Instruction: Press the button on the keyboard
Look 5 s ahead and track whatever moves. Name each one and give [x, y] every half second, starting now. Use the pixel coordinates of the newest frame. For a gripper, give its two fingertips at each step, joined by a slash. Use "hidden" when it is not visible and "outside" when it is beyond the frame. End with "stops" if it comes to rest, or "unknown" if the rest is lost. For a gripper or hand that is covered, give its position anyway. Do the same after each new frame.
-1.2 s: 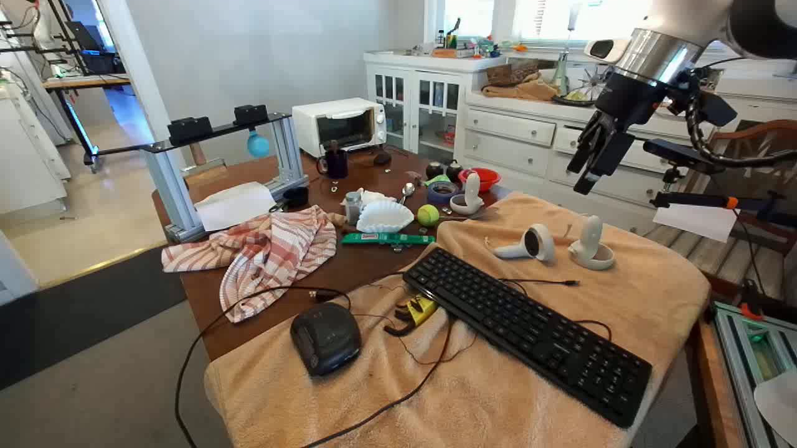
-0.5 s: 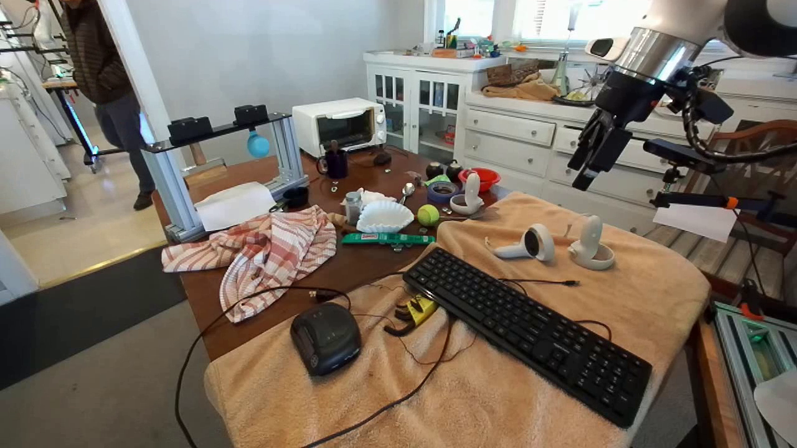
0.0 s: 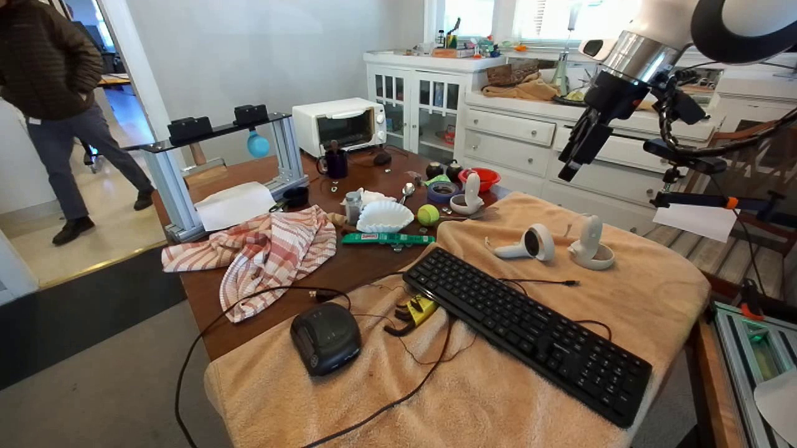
gripper: [562, 162]/[563, 180] [546, 175]/[550, 188] [512, 184]/[513, 185] [487, 212]/[487, 212] [485, 215]/[485, 215] [475, 226]/[475, 227] [459, 237]/[459, 238] [442, 249]/[442, 249] [433, 248]/[433, 248] [424, 252]/[424, 253] [420, 261]/[420, 261]

